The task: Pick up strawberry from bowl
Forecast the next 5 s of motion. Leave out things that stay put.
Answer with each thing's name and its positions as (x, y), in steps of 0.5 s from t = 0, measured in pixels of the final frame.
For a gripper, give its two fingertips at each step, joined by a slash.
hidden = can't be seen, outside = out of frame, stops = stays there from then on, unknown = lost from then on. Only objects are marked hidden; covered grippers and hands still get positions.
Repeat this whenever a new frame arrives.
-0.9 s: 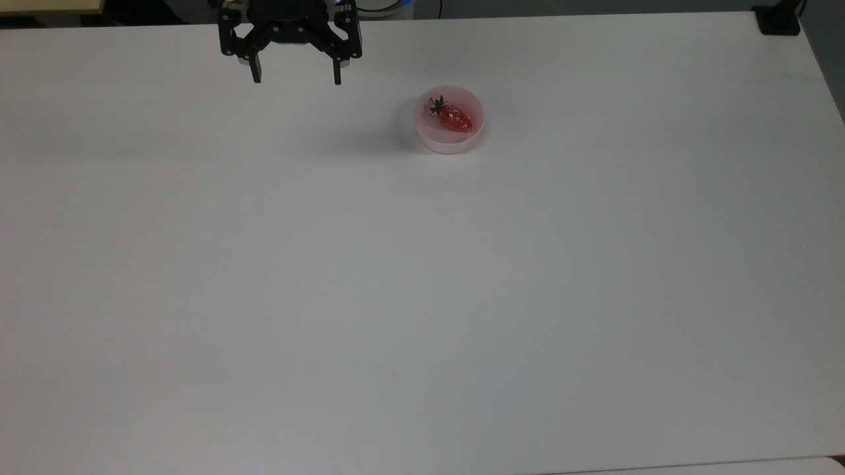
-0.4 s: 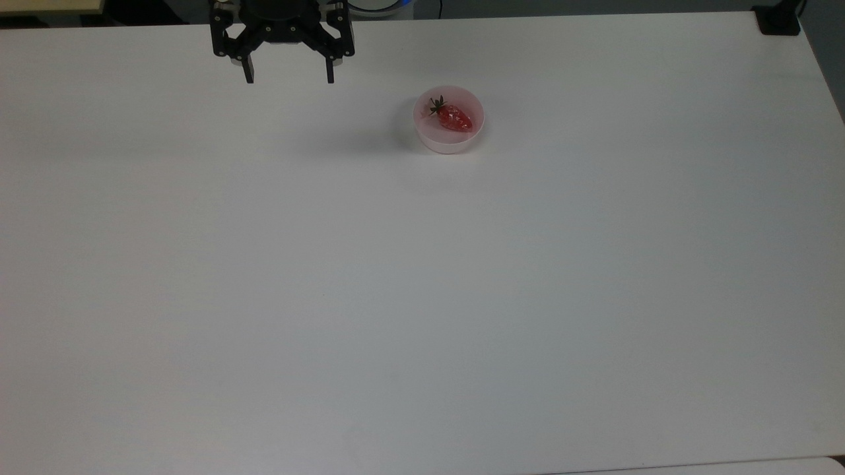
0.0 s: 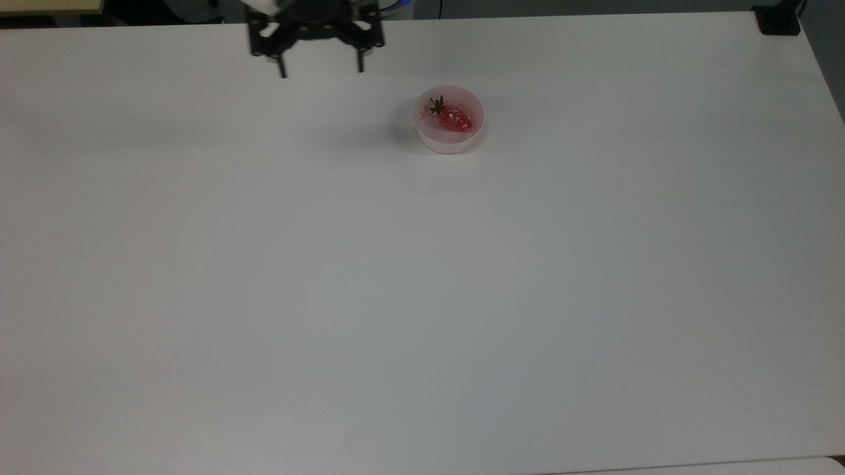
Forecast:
red strawberry: (452, 116) (452, 116) (452, 116) hidden hidden hidden hidden (379, 86) (290, 124) (247, 167) (247, 170)
gripper: (288, 74)/(357, 68) (391, 70)/(443, 53) (418, 112)/(463, 95) (428, 119)/(467, 106) (429, 126)/(462, 114) (434, 127)/(455, 119) (432, 122)/(453, 114) (383, 89)/(406, 79) (279, 128)/(304, 120) (232, 167)/(267, 157) (202, 156)/(261, 143)

